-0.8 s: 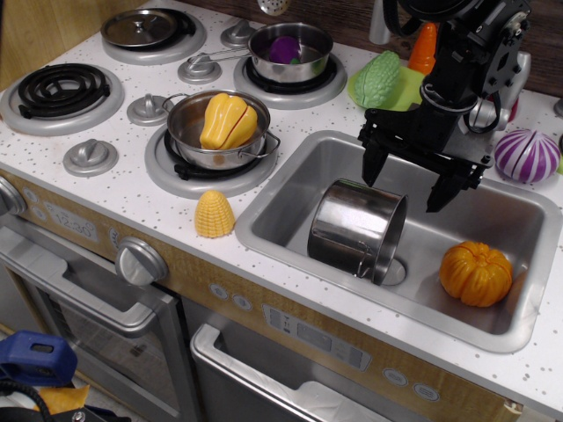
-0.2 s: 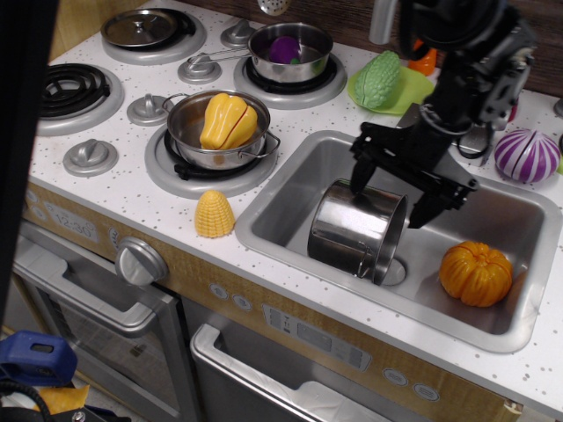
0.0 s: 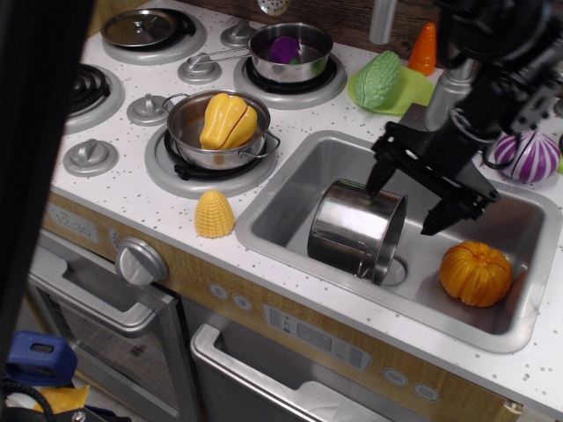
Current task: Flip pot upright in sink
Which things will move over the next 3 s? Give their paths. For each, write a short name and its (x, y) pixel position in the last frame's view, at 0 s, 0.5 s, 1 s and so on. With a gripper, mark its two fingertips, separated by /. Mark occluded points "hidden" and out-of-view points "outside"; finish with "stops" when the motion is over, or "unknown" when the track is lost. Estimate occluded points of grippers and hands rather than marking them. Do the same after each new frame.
tall steel pot: (357, 231) (357, 231) (355, 231) (348, 229) (352, 226) (389, 233) (397, 246)
black robot gripper: (370, 196)/(425, 234) (360, 192)/(404, 238) (351, 190)/(386, 234) (342, 191)/(372, 218) (336, 191)/(364, 206) (347, 210)/(365, 216) (340, 220)/(366, 234)

